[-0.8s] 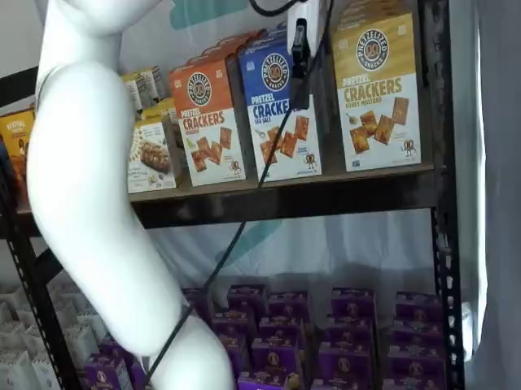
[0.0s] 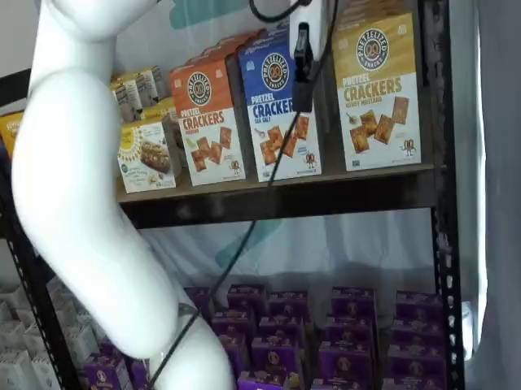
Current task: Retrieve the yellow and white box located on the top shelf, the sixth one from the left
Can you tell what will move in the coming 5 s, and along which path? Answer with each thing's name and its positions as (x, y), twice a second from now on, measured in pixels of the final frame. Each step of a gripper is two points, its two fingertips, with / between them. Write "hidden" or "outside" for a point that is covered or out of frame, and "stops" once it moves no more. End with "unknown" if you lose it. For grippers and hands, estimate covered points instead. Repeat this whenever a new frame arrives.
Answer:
white gripper with black fingers: (302, 110)/(307, 106) (297, 83)/(304, 84) (304, 62)/(311, 67) (322, 56)/(327, 64) (333, 55)/(337, 63) (338, 52)/(343, 61) (344, 50)/(348, 58) (347, 50)/(351, 59) (349, 52)/(353, 60) (354, 54)/(357, 60) (353, 57)/(357, 61)

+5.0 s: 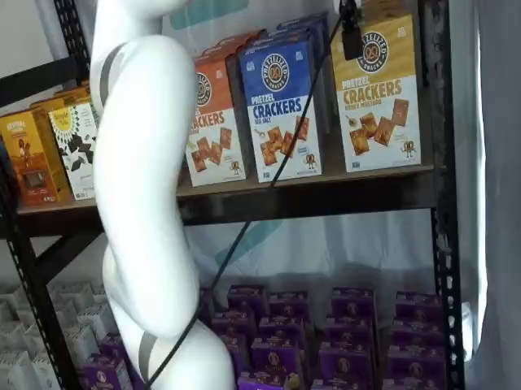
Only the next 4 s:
yellow and white pretzel crackers box: (378, 95) (378, 95) (378, 96) (378, 97) (378, 97) (374, 97) (370, 97) (357, 114) (344, 131)
white gripper with black fingers: (353, 57)/(357, 61) (353, 57)/(356, 61) (353, 61)/(356, 64) (355, 62)/(358, 65) (355, 62)/(358, 65) (351, 60)/(355, 63) (348, 57)/(352, 61) (332, 74)/(336, 76) (317, 90)/(322, 92)

